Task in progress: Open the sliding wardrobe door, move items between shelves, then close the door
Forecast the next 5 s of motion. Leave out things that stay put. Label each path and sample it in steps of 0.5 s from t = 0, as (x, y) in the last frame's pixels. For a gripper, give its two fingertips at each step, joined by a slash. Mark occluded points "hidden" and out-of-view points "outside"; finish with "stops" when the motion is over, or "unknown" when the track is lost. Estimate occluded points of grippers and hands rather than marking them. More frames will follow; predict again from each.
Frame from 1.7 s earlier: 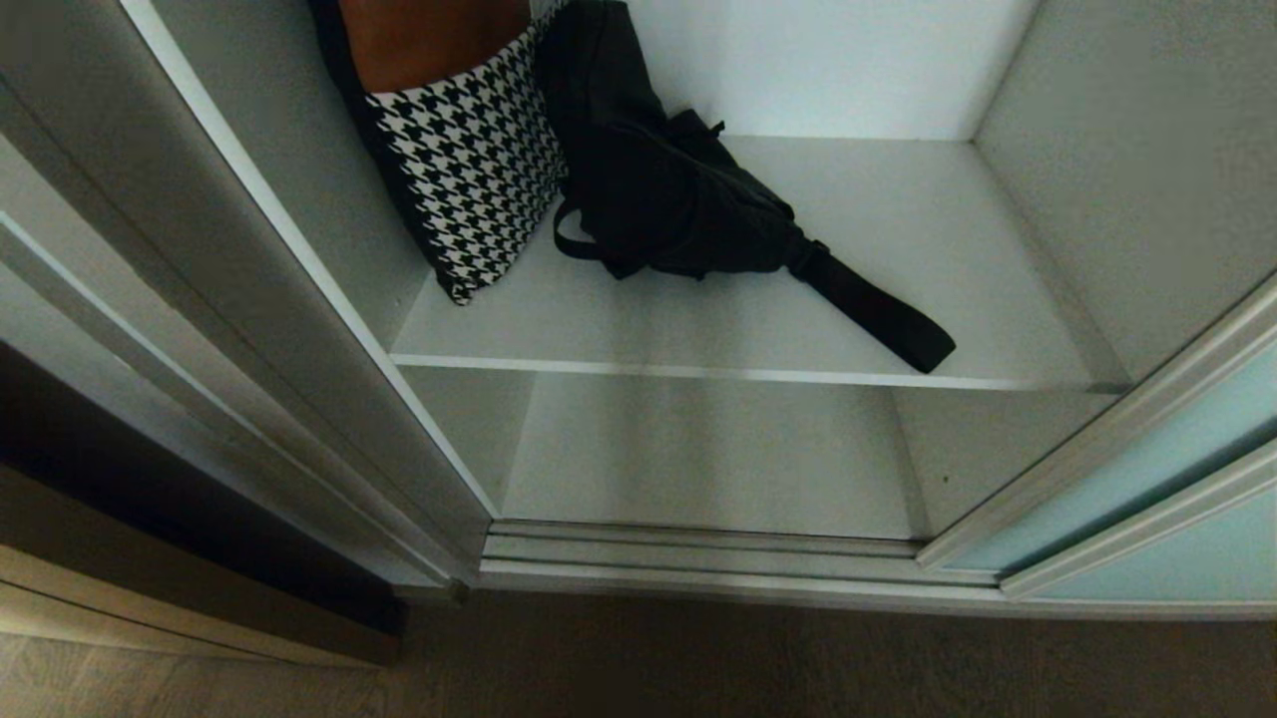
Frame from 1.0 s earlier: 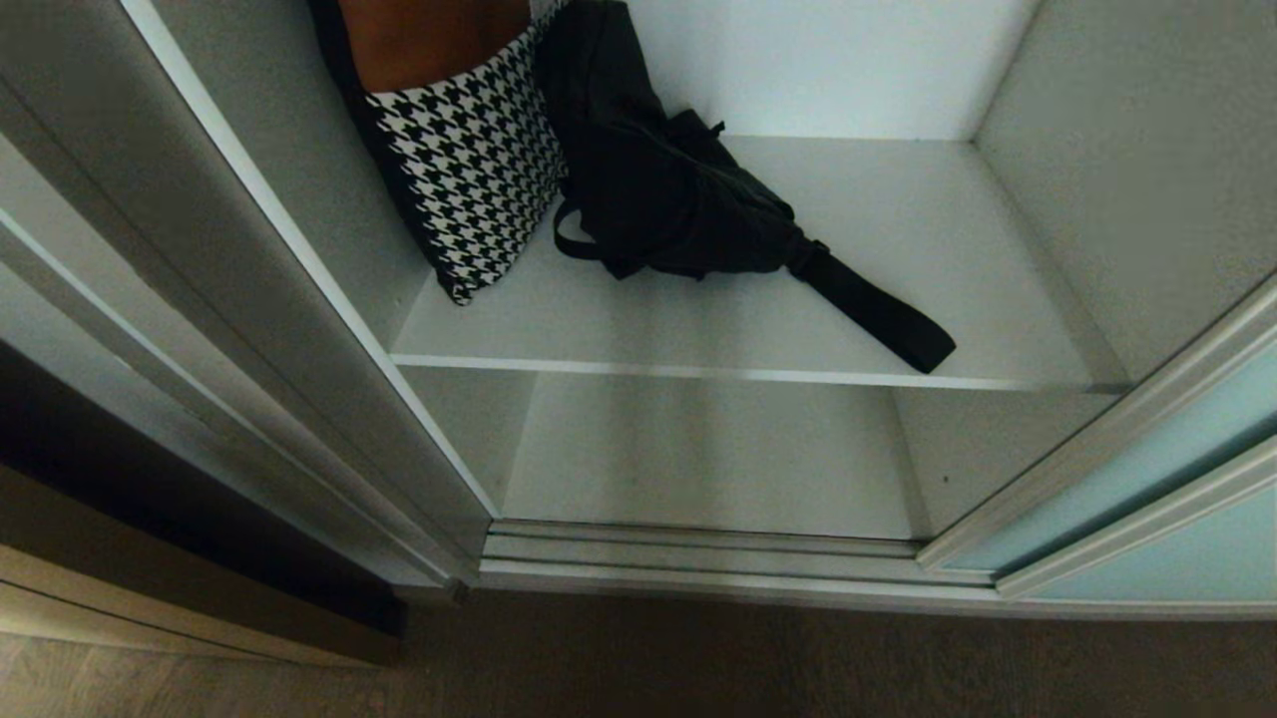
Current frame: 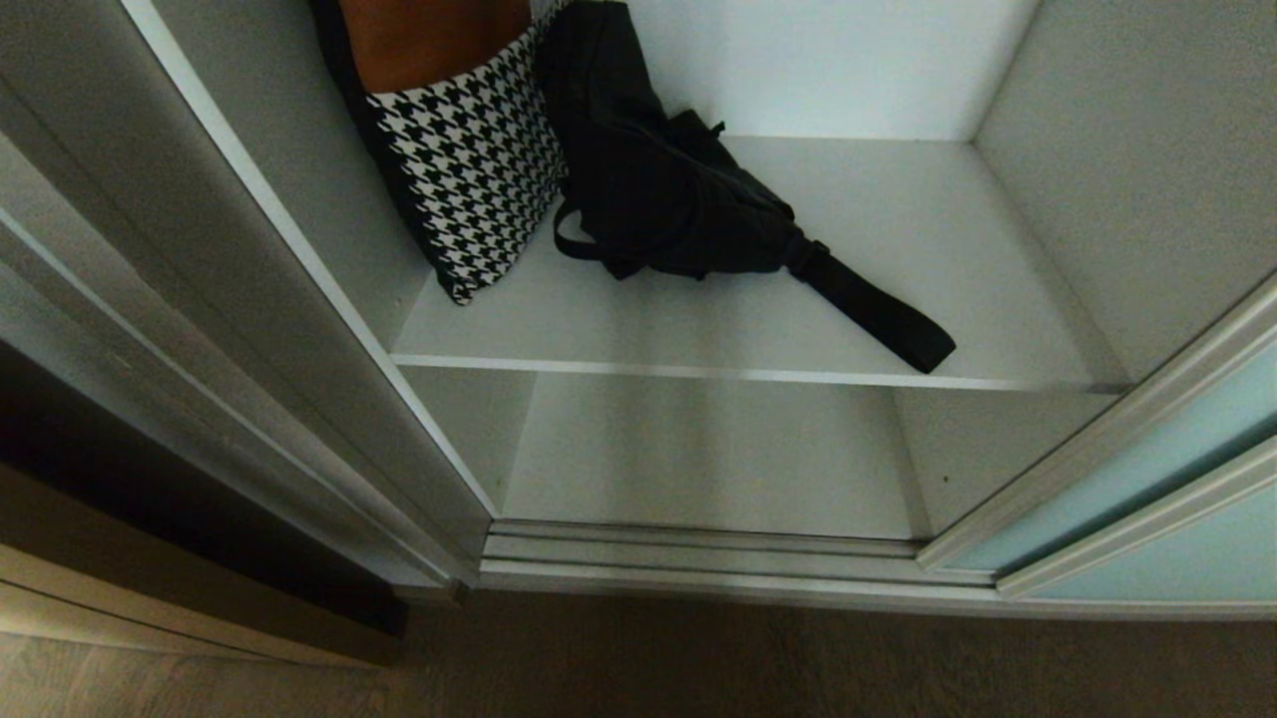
left gripper: outside outside (184, 313)/(174, 289) (441, 249)/(430, 232) (612, 213)/(593, 203) (655, 190)/(606, 200) (659, 150)/(596, 183) (664, 139)/(593, 178) (671, 136)/(597, 178) (665, 156)/(621, 181) (672, 166)/(654, 178)

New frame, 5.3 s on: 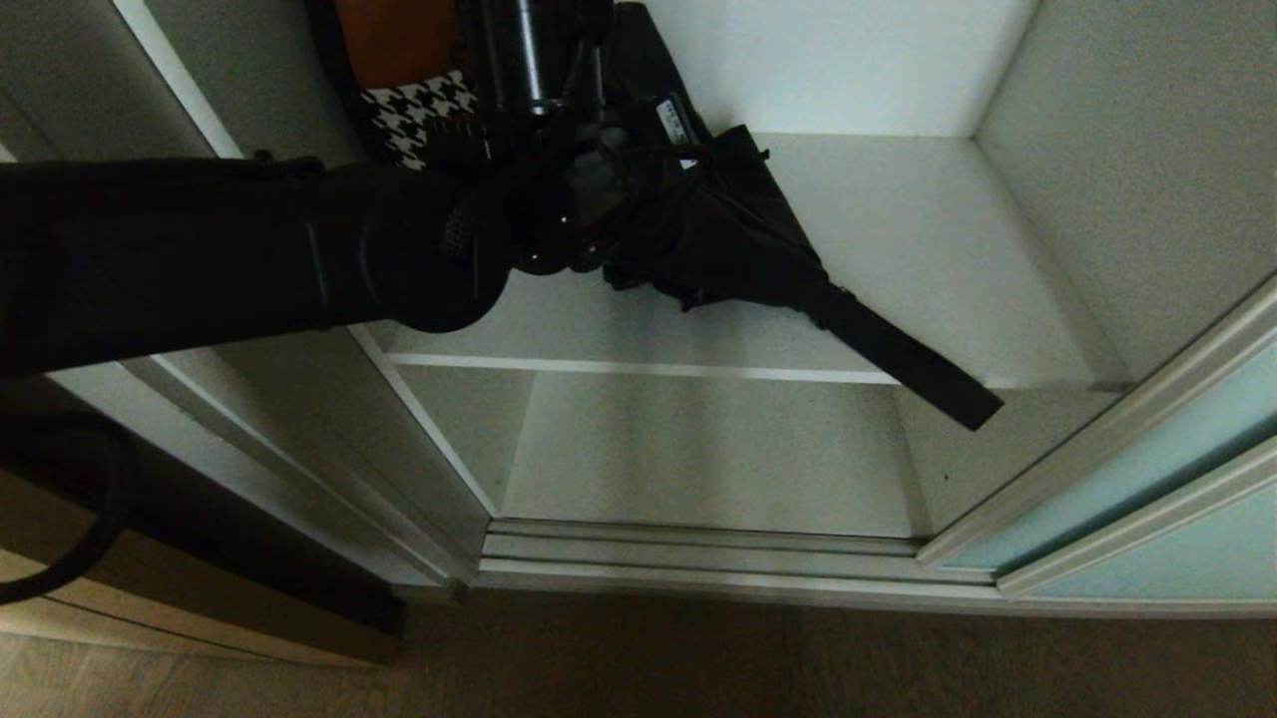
black backpack: (688, 205) (634, 234) (519, 282) (367, 324) (254, 349) (215, 373) (188, 406) (180, 460) (180, 483) (170, 494) (170, 489)
left gripper: (698, 160)/(680, 172) (658, 133)/(640, 147) (494, 179)/(483, 194) (296, 236)/(289, 252) (106, 280)/(100, 296) (22, 293)/(16, 309) outside outside outside outside outside

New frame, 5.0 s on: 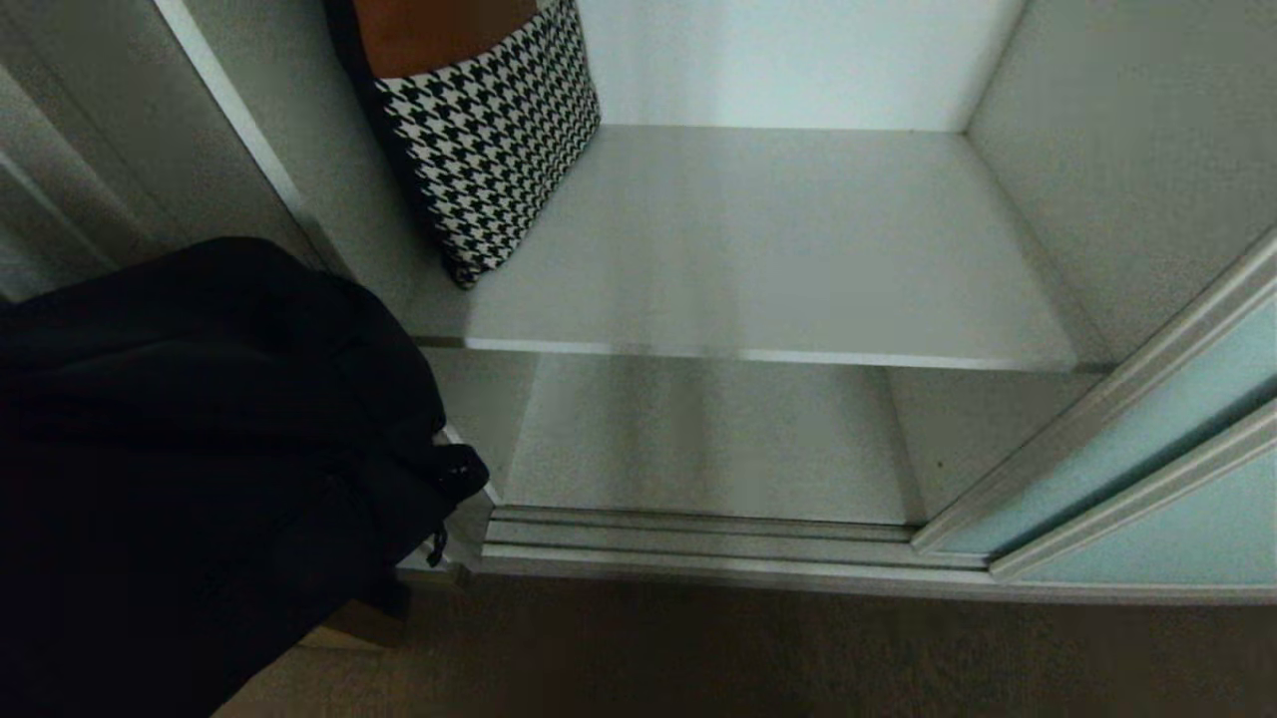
black backpack: (170, 489) (144, 492) (142, 496) (141, 514) (153, 541) (169, 561) (194, 577) (229, 597) (263, 616) (292, 629) (320, 641)

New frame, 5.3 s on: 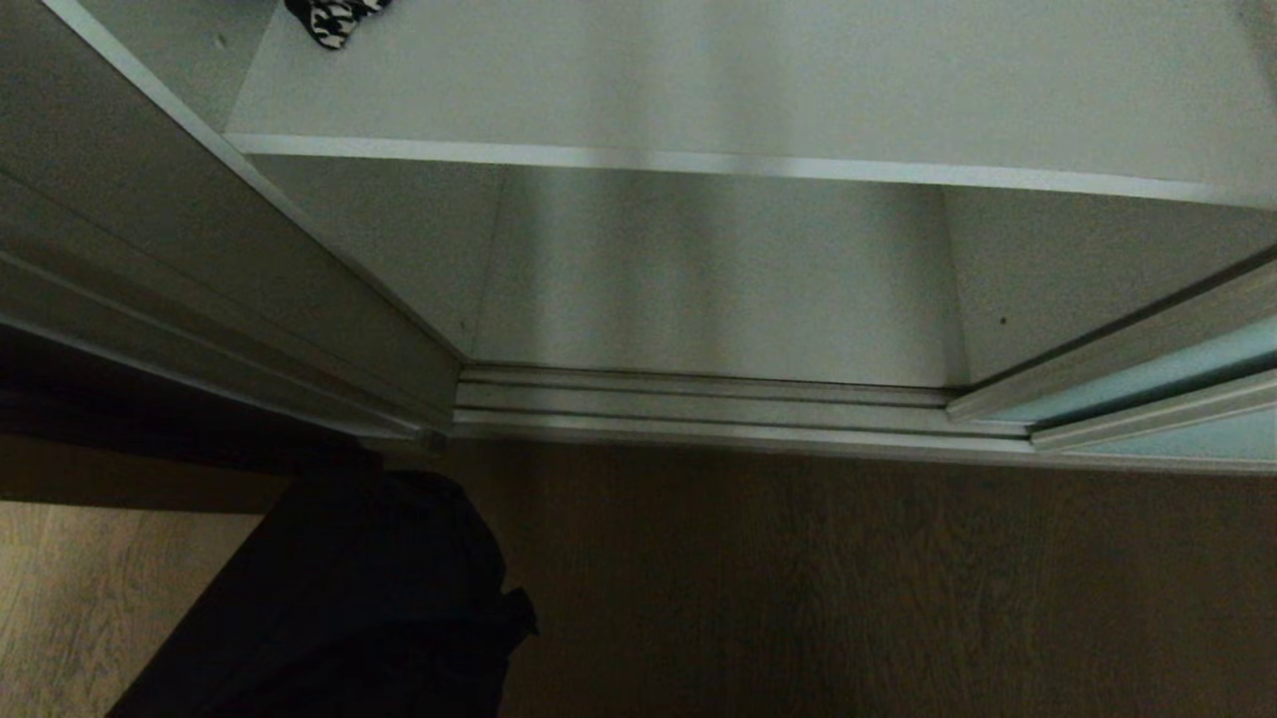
black backpack: (335, 648) (372, 660) (409, 671) (443, 682) (450, 680) (462, 680) (495, 684) (525, 680) (573, 664) (602, 612) (617, 561)
left gripper: outside outside outside outside outside outside outside outside (549, 710)/(535, 716) (599, 622)/(588, 632) (634, 523)/(622, 535)

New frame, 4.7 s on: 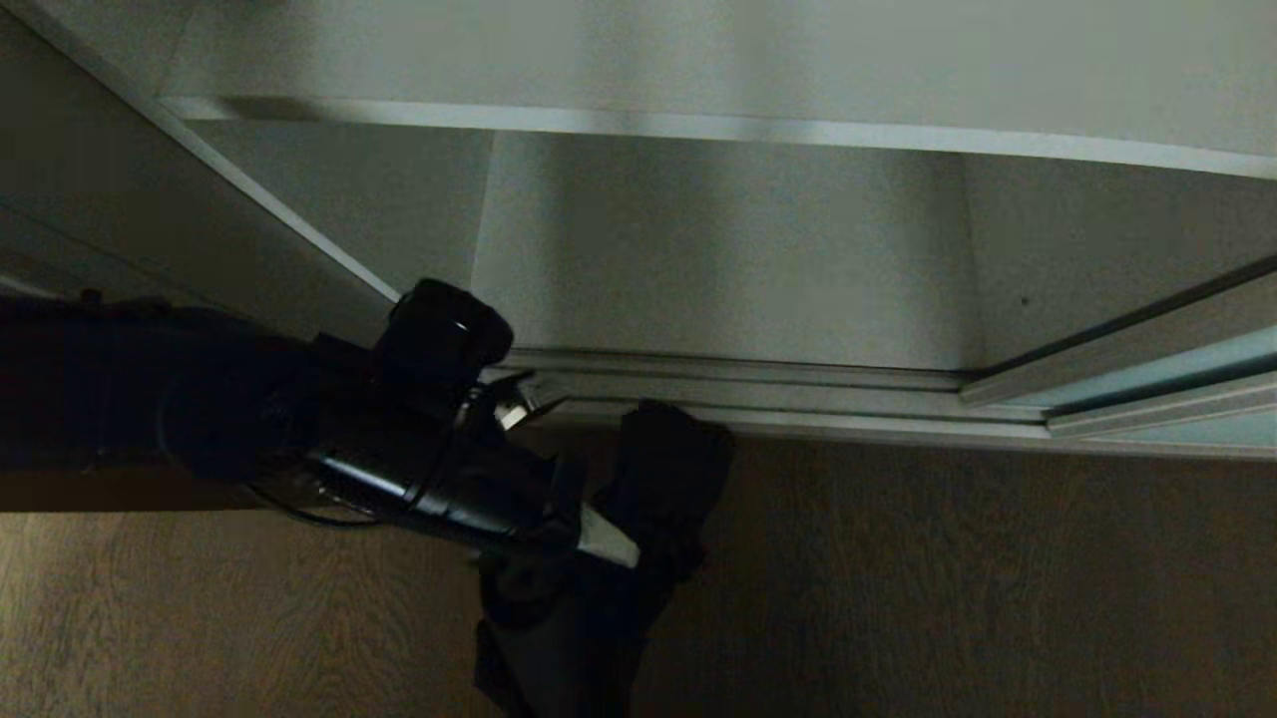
black backpack: (605, 578) (627, 546) (649, 513) (640, 454) (624, 393) (612, 379) (637, 411) (652, 424) (656, 438) (655, 426) (653, 406)
left gripper: (638, 554)/(629, 566) (629, 496)/(615, 508) (620, 437)/(602, 449) (572, 362)/(555, 375) (528, 282)/(504, 306) (559, 241)/(501, 304) (616, 279)/(553, 336) (636, 307)/(580, 359) (640, 328)/(588, 377) (639, 318)/(590, 364) (628, 296)/(582, 346)

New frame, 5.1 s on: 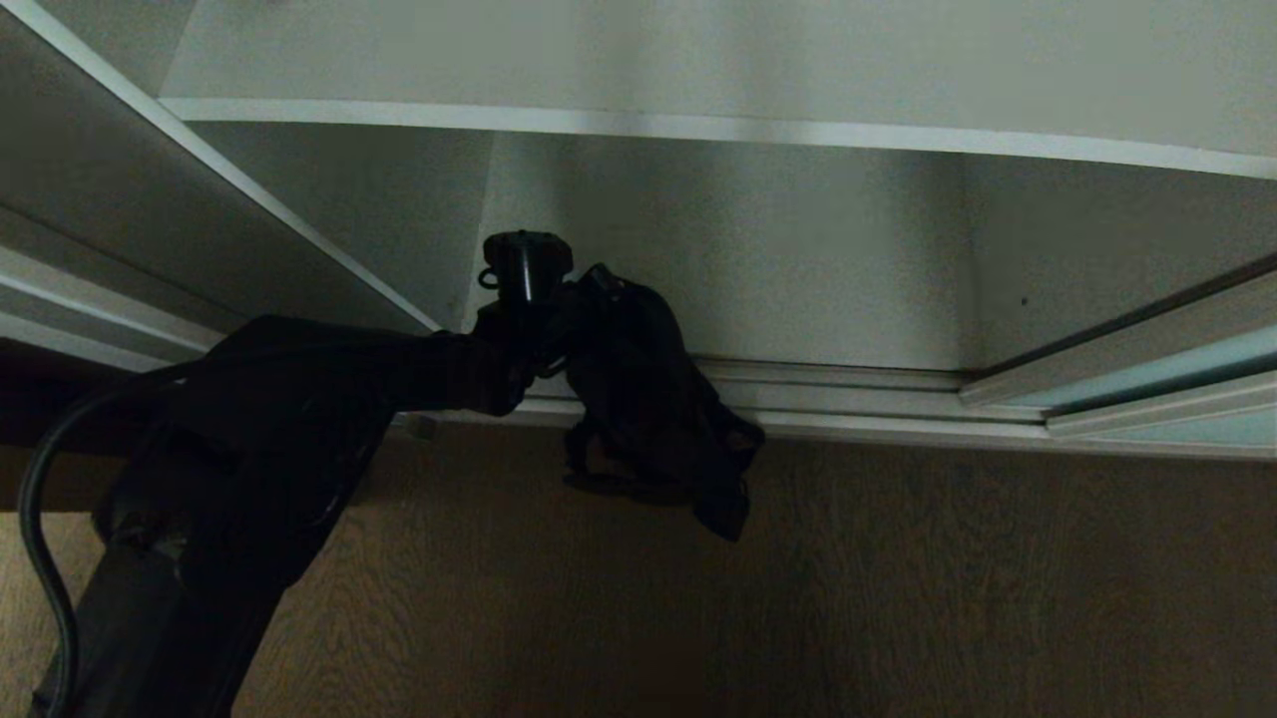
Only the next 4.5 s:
black backpack: (652, 403) (647, 395) (642, 389) (638, 383) (629, 402) (626, 407) (619, 391) (611, 374) (605, 359) (599, 344)
left gripper: (626, 293)/(581, 343) (608, 280)/(566, 330) (598, 275)/(558, 325) (589, 271)/(551, 321) (590, 280)/(554, 328) (593, 283)/(557, 331) (592, 287)/(557, 334) (587, 285)/(553, 331) (580, 278)/(546, 324) (573, 272)/(539, 318)

